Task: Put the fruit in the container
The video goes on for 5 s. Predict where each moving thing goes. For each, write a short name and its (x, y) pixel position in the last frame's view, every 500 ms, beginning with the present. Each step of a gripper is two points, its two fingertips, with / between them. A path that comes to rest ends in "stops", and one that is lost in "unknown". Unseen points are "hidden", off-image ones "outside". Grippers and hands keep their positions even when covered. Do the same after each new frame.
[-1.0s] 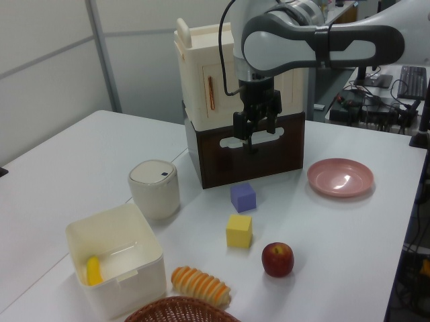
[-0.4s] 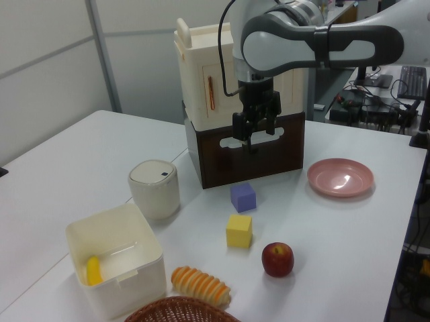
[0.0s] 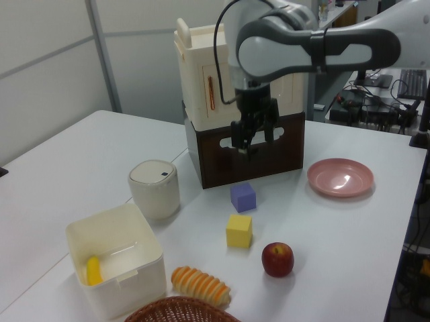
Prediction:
red apple: (277, 260) (277, 260) (277, 260) (277, 257) (281, 261) (282, 262) (284, 262) (284, 263) (264, 243) (224, 217) (168, 207)
gripper: (269, 143)/(248, 160) (264, 189)/(246, 210) (277, 237)/(262, 263) (282, 248)/(269, 274) (283, 234)/(270, 260) (287, 234)/(274, 260) (292, 247)/(280, 273) (288, 254)/(278, 276) (272, 240)/(261, 262) (235, 210)/(221, 231) (172, 198)/(154, 215)

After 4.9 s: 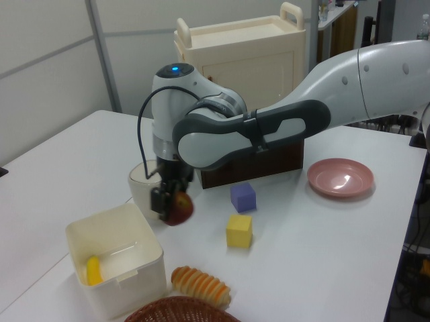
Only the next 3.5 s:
red apple: (176, 208) (136, 202) (123, 221) (140, 260) (138, 256) stops
gripper: (182, 200)/(164, 218) (141, 193)/(122, 211) (126, 211)/(107, 231) (132, 202)/(111, 224) (195, 179)/(175, 199) (250, 150)/(228, 169) (261, 141)/(239, 160) (262, 142)/(240, 160)

